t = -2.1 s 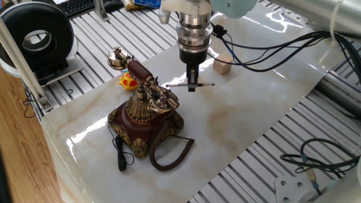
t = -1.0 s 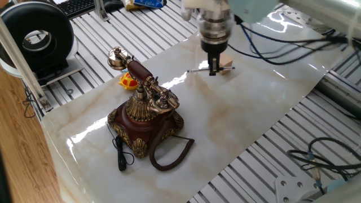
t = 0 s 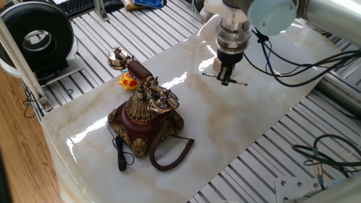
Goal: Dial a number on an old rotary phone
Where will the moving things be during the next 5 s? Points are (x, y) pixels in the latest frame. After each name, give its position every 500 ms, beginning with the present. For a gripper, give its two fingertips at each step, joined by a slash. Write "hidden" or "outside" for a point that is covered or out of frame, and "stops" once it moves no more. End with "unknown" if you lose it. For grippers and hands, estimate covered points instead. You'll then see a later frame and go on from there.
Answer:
pen: (225, 80) (224, 80) (224, 76) (214, 68) (208, 66) (209, 66) (211, 66) (211, 66) (210, 63) (209, 60) (208, 59)
gripper: (225, 83)/(225, 83) (224, 84)/(224, 84) (224, 77)/(224, 77) (212, 70)/(212, 69) (208, 68)/(208, 68) (207, 72)/(207, 71) (210, 69)/(210, 69) (215, 70)/(215, 69) (215, 67)/(215, 67) (211, 61)/(210, 61) (211, 63)/(211, 63)

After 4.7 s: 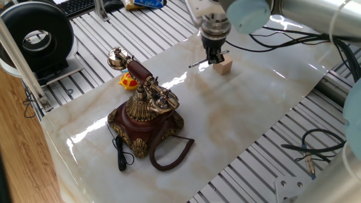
gripper: (210, 62)/(210, 62) (211, 63)/(211, 62) (206, 61)/(206, 61) (206, 62)/(206, 62) (210, 64)/(210, 64) (211, 65)/(211, 65) (211, 66)/(211, 65) (213, 68)/(210, 64) stops

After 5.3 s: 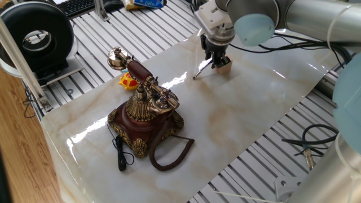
gripper: (214, 67)/(207, 59) (212, 65)/(204, 53) (204, 63)/(199, 50) (202, 65)/(199, 53) (203, 67)/(201, 54) (206, 66)/(204, 54) (210, 66)/(206, 54) (211, 63)/(206, 51) (211, 59)/(206, 48) (208, 52)/(202, 41) (208, 52)/(201, 41)

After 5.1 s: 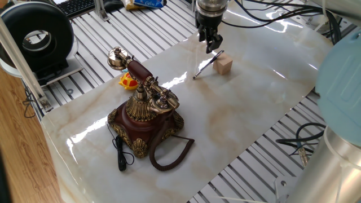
gripper: (208, 52)/(201, 41) (208, 54)/(202, 43) (209, 57)/(203, 47) (211, 61)/(204, 52) (212, 62)/(205, 54) (212, 64)/(205, 55) (212, 65)/(205, 57) (212, 68)/(205, 60) (213, 69)/(206, 61) stops

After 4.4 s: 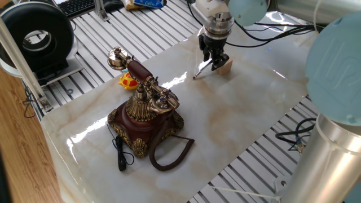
pen: (209, 64) (209, 65) (209, 66) (209, 64) (207, 60) (206, 57) (203, 55) (200, 55) (197, 56) (193, 56) (188, 58)
gripper: (213, 69)/(206, 61) (213, 70)/(206, 62) (209, 69)/(209, 69) (209, 70)/(209, 70) (211, 64)/(210, 64) (207, 60)/(207, 60) (203, 60)/(203, 60) (200, 61)/(200, 60) (196, 62)/(196, 62) (193, 62)/(193, 61) (188, 63)/(188, 63)

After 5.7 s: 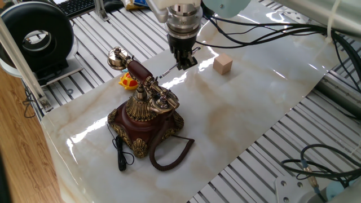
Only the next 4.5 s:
pen: (180, 63) (178, 64) (178, 66) (180, 70) (181, 73) (182, 76) stops
gripper: (180, 68)/(180, 68) (179, 69)/(178, 68) (178, 71)/(178, 70) (181, 75)/(181, 75) (181, 79)/(180, 79) stops

